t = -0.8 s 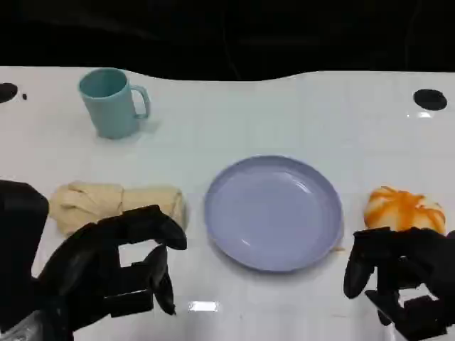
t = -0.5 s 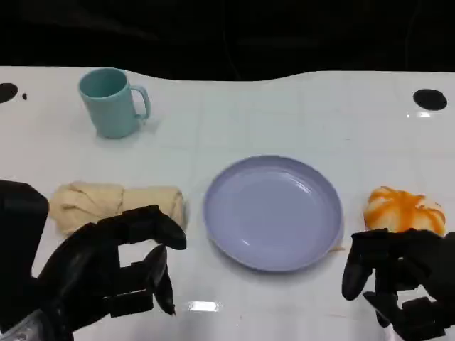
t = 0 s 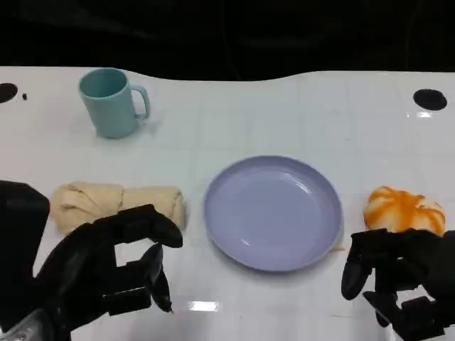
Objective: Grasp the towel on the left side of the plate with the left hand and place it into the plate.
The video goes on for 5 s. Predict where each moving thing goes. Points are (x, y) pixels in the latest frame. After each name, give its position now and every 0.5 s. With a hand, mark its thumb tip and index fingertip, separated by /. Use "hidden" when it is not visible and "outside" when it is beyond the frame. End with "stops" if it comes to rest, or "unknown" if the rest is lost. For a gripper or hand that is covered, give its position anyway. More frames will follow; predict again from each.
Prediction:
rolled beige towel: (117, 209) (117, 209) (117, 209) (117, 209) (117, 209) (119, 207) (136, 185) (180, 165) (242, 175) (253, 207) (254, 210)
left black robot hand: (159, 244)/(180, 244) (145, 223)/(170, 216) (129, 223)/(157, 180) (116, 224)/(146, 156) (117, 229)/(141, 178) (125, 224)/(143, 188) (143, 205)/(159, 162) (187, 189)/(205, 143) (248, 199)/(270, 157) (248, 217)/(287, 173) (231, 214)/(273, 156)
right black robot hand: (364, 293)/(347, 297) (359, 293)/(343, 297) (357, 292)/(340, 296) (354, 291)/(337, 295) (353, 291)/(337, 296) (354, 292)/(338, 297) (355, 292)/(338, 296) (354, 291)/(337, 297) stops

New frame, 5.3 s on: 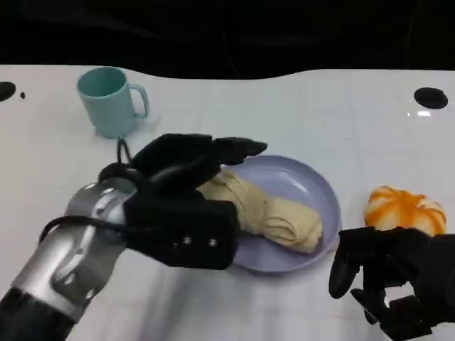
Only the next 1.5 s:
left black robot hand: (220, 212)/(265, 146) (215, 215)/(236, 179) (164, 243)/(183, 244) (161, 256)/(169, 258)
right black robot hand: (352, 291)/(335, 296) (353, 291)/(336, 296) (355, 291)/(338, 296) (360, 291)/(344, 295)

